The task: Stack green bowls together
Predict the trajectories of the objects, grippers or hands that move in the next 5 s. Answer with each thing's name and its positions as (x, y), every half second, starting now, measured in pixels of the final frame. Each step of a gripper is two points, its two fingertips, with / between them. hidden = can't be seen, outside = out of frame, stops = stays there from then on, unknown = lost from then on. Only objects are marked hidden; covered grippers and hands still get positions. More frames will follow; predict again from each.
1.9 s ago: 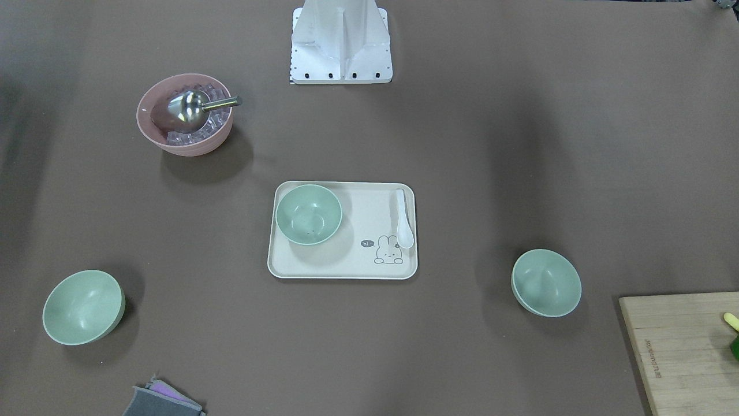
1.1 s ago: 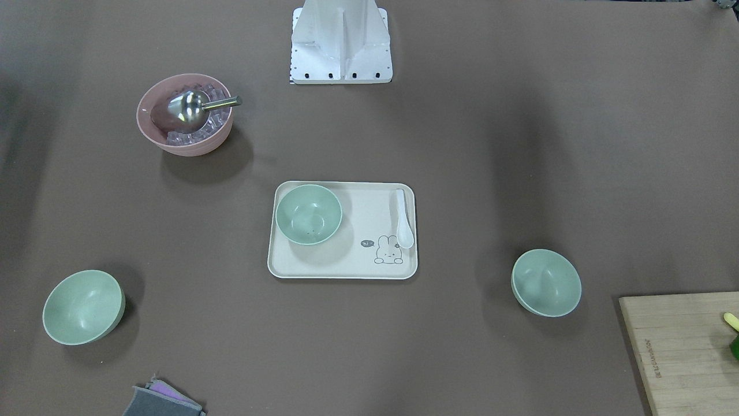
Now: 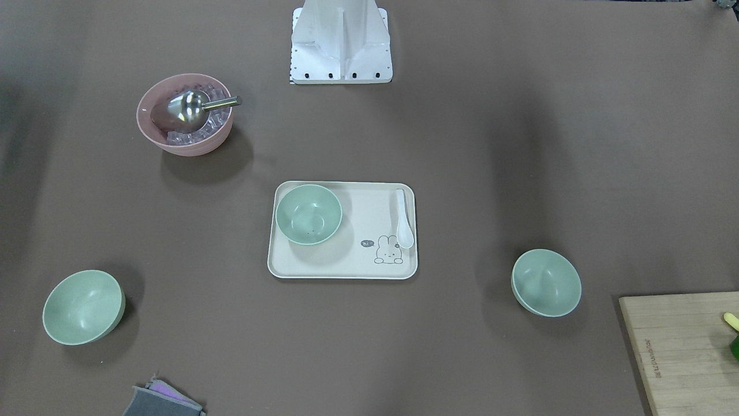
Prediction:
robot's left gripper: outside outside outside outside outside outside (698, 223)/(654, 214) (620, 251)/(580, 245) (604, 272)/(564, 267) (588, 276)/(550, 271) (577, 275)/(549, 271)
robot's right gripper: outside outside outside outside outside outside outside (20, 236)/outside (28, 242)/outside (28, 246)/outside (28, 249)/outside

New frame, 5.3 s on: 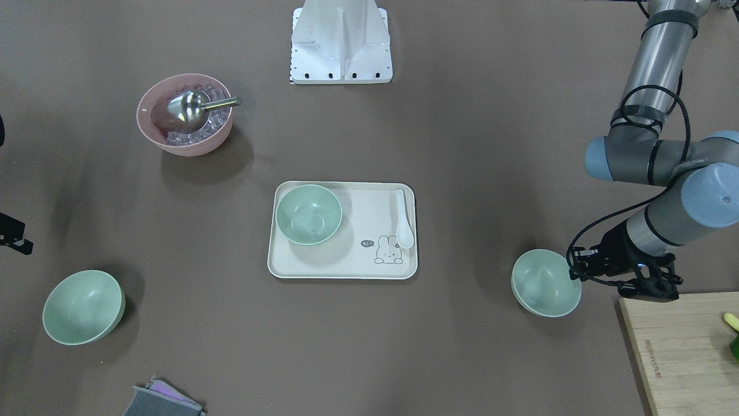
green bowl: (546, 282) (546, 282) (546, 282) (545, 281) (538, 275) (529, 277) (518, 284) (509, 290) (506, 290) (503, 290) (473, 281)
robot's left gripper: (578, 277)/(568, 275) (577, 277)/(575, 276) (587, 278)/(566, 275) (583, 277)/(564, 275) (565, 277)/(560, 276) (568, 281)/(567, 281) (550, 286)/(548, 286) (538, 287)/(537, 287) (534, 288)/(532, 288) (533, 288)/(531, 288) (510, 282)/(508, 282)
robot's right gripper: (28, 250)/outside (28, 251)/outside (28, 251)/outside (28, 256)/outside (28, 256)/outside (28, 256)/outside (27, 263)/outside (27, 285)/outside (32, 314)/outside (75, 302)/(29, 308) (79, 295)/(34, 300)

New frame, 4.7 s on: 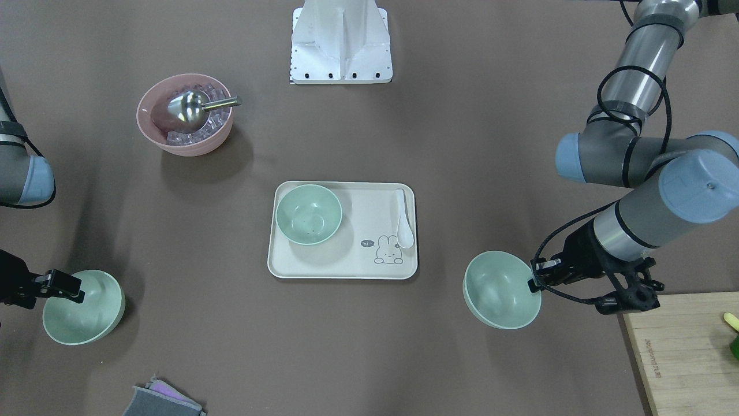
green bowl: (502, 290) (459, 277) (415, 265) (379, 248) (348, 227) (319, 208) (312, 200) (307, 200) (304, 205) (306, 208) (308, 211)
green bowl: (83, 307) (83, 307) (83, 307) (82, 305) (80, 300) (78, 296) (75, 298) (73, 299) (73, 299) (95, 296) (129, 289)
robot's left gripper: (531, 287)/(529, 287) (489, 274)/(488, 275) (432, 256)/(431, 256) (402, 249)/(400, 249) (370, 229)/(368, 229) (350, 209)/(349, 208) (342, 201)/(340, 200) (338, 200)/(336, 200) (335, 206)/(333, 205) (350, 209)/(321, 204) (382, 219)/(343, 215)
robot's right gripper: (79, 298)/(34, 304) (79, 295)/(34, 300) (74, 297)/(39, 300) (56, 298)/(51, 299) (57, 298)/(55, 298) (47, 301)/(46, 301) (44, 303)/(42, 304) (42, 304)/(41, 304) (41, 304)/(40, 304) (43, 304)/(41, 305) (107, 293)/(105, 293)

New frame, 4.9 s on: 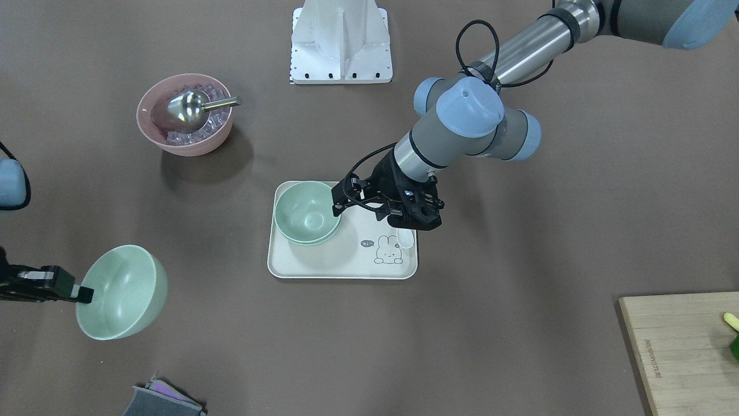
green bowl: (121, 292) (185, 262) (248, 231) (297, 206) (303, 200) (305, 203) stops
robot's left gripper: (376, 217)/(336, 213) (447, 229)/(410, 230) (468, 234)/(432, 237) (469, 235)/(434, 238) (470, 235)/(434, 238) (469, 235)/(433, 238) (469, 235)/(433, 238) (469, 235)/(433, 239) (496, 245)/(459, 246) (689, 273)/(639, 266) outside
robot's right gripper: (93, 297)/(91, 297) (212, 256)/(211, 256) (262, 224)/(260, 225) (271, 217)/(269, 217) (276, 211)/(274, 211) (275, 209)/(273, 209) (291, 208)/(277, 214) (293, 210)/(256, 224) (242, 238)/(200, 250) (90, 272)/(34, 285) outside

